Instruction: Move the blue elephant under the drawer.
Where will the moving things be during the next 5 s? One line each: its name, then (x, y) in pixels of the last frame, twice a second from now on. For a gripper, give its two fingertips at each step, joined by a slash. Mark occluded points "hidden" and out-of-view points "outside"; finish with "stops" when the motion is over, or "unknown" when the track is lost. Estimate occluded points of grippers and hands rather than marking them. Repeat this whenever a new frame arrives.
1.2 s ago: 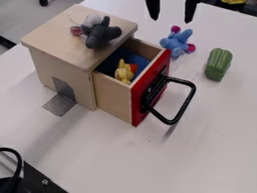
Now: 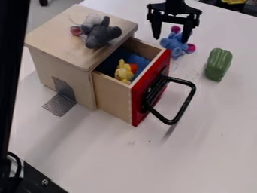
blue plush elephant: (177, 42) (178, 42) (178, 43) (178, 43) (174, 40) (181, 10) (166, 10) (142, 21) (95, 70) (81, 122) (87, 138)
black robot gripper: (157, 39)/(184, 43) (160, 44)/(184, 47) (164, 48)/(185, 50) (167, 51)/(185, 53) (165, 48)/(179, 49) (170, 18)/(188, 20) (154, 17)/(174, 21) (128, 28)/(151, 34) (78, 73)/(101, 83) (65, 123)/(87, 132) (62, 135)/(94, 144)

